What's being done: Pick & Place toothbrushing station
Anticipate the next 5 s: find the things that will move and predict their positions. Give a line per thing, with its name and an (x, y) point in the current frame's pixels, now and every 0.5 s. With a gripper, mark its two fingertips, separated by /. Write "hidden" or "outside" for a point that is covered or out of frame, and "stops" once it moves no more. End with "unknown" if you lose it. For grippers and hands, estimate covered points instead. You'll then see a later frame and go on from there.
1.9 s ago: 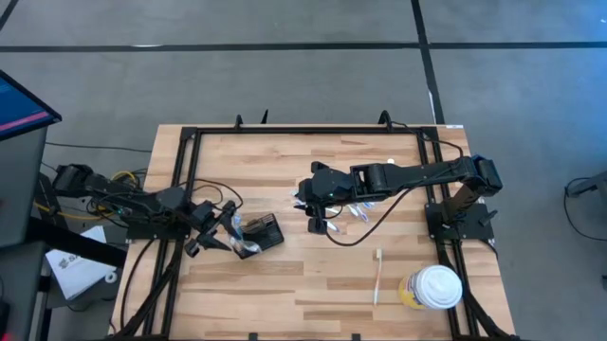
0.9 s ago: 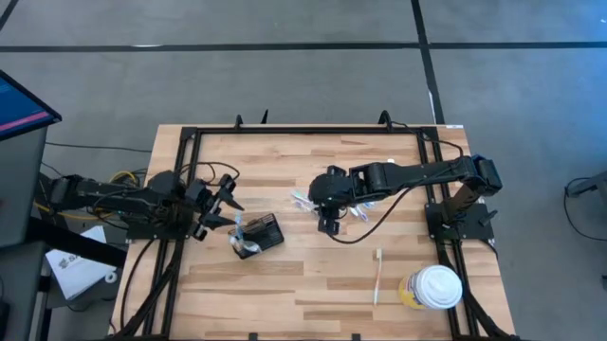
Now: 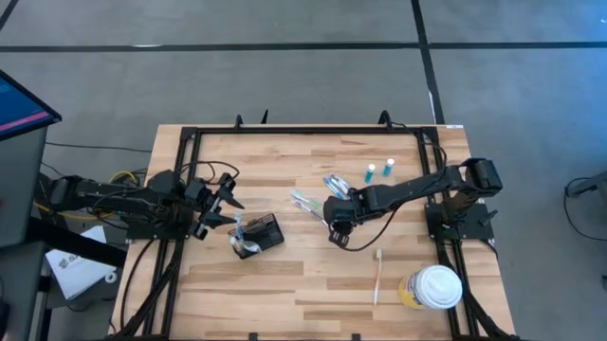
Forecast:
wrapped purple toothbrush: (317, 217) (317, 217) (316, 215) (316, 214) (308, 198) (300, 188) (295, 186) (290, 185) (285, 183) stops
robot's left gripper: (244, 208)/(237, 220) (244, 208)/(237, 220) (244, 208)/(238, 220) (244, 208)/(238, 220) (244, 208)/(238, 220) (246, 197)/(241, 209) (251, 184)/(250, 197) (279, 176)/(278, 189) (288, 178)/(286, 192) (295, 178)/(292, 192) (293, 185)/(293, 187)
robot's right gripper: (336, 224)/(339, 218) (335, 231)/(338, 224) (334, 230)/(337, 225) (336, 226)/(336, 226) (333, 212)/(333, 212) (317, 200)/(317, 200) (308, 198)/(308, 198) stops

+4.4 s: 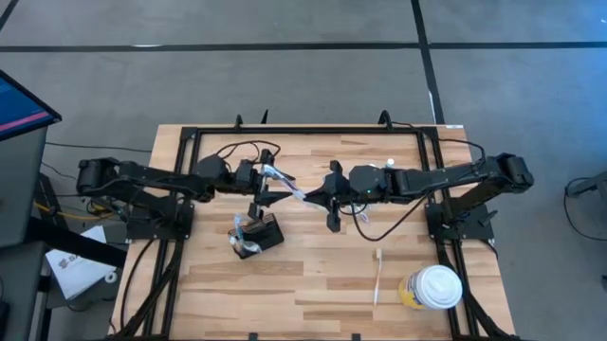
wrapped purple toothbrush: (284, 183) (284, 186) (281, 186) (266, 192) (250, 202) (241, 211) (231, 220) (231, 225) (233, 228) (235, 232) (236, 234)
robot's left gripper: (295, 179)/(293, 193) (294, 183)/(293, 188) (293, 187)/(292, 188) (274, 192)/(274, 193) (258, 211)/(257, 212) (245, 219)/(244, 221) (239, 222)/(238, 223) (234, 224)/(233, 225) (237, 226)/(237, 227) (240, 229)/(239, 230) (240, 234)/(240, 235)

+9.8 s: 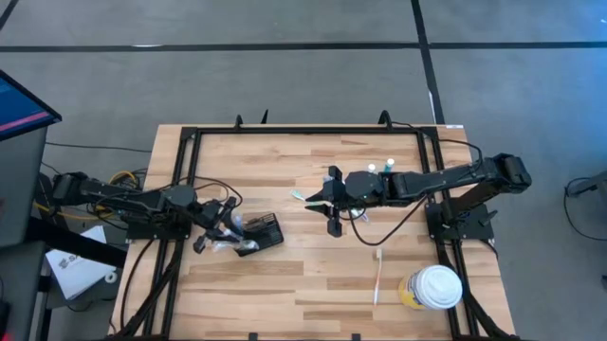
robot's left gripper: (243, 238)/(239, 242) (242, 237)/(239, 242) (244, 231)/(238, 241) (241, 222)/(233, 233) (254, 196)/(250, 207) (282, 183)/(279, 194) (296, 186)/(293, 195) stops
robot's right gripper: (305, 207)/(306, 202) (305, 207)/(306, 202) (305, 207)/(306, 202) (305, 207)/(306, 202) (315, 210)/(315, 204) (337, 212)/(338, 207) (355, 219)/(357, 214) (368, 221)/(370, 217) (369, 220)/(372, 216) (370, 225)/(372, 222) (368, 219)/(368, 219)

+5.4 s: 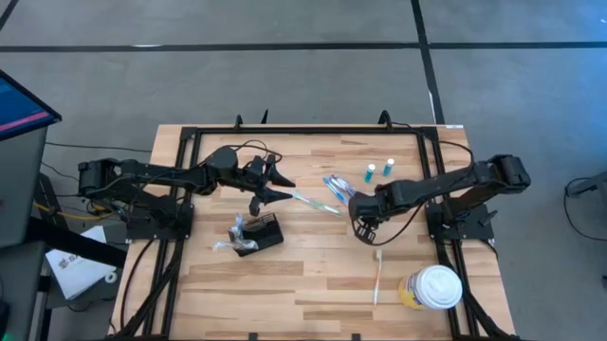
small toothpaste tube: hidden hidden hidden (318, 201) (309, 200) (301, 200) (299, 201) (299, 200) (298, 200) (289, 201) (288, 202)
robot's left gripper: (295, 187)/(292, 197) (295, 188)/(292, 197) (295, 188)/(292, 197) (295, 190)/(292, 200) (295, 190)/(292, 201) (295, 196)/(291, 207) (291, 208)/(289, 212) (292, 207)/(292, 208) (292, 206)/(292, 206) (283, 206)/(283, 206) (283, 205)/(283, 205)
robot's right gripper: (365, 218)/(365, 218) (351, 207)/(351, 207) (336, 199)/(336, 199) (326, 205)/(326, 205) (317, 207)/(317, 207) (309, 203)/(309, 203) (307, 199)/(307, 199) (306, 199)/(306, 199) (309, 208)/(308, 200) (311, 208)/(310, 198) (291, 208)/(289, 197)

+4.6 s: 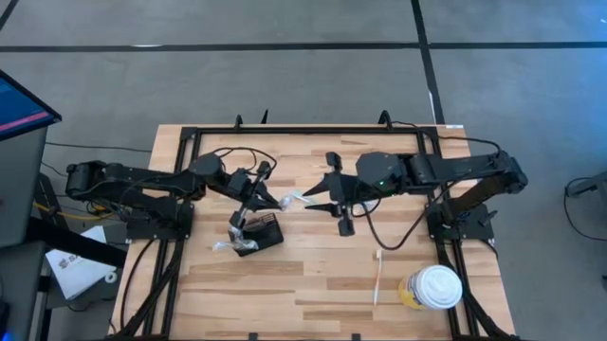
small toothpaste tube: (287, 202) (289, 202) (290, 202) (290, 203) (290, 206) (286, 208) (278, 207) (273, 209) (271, 212) (270, 214) (269, 217)
robot's left gripper: (282, 206)/(282, 206) (283, 205)/(283, 205) (283, 205)/(283, 205) (283, 204)/(282, 205) (265, 205)/(264, 206) (256, 207)/(256, 208) stops
robot's right gripper: (305, 208)/(303, 198) (288, 207)/(286, 196) (283, 201)/(283, 199) (284, 201)/(284, 201) (285, 202)/(285, 202) (282, 203)/(282, 202) (272, 203)/(272, 202) (268, 206)/(268, 205) (265, 209)/(265, 208) stops

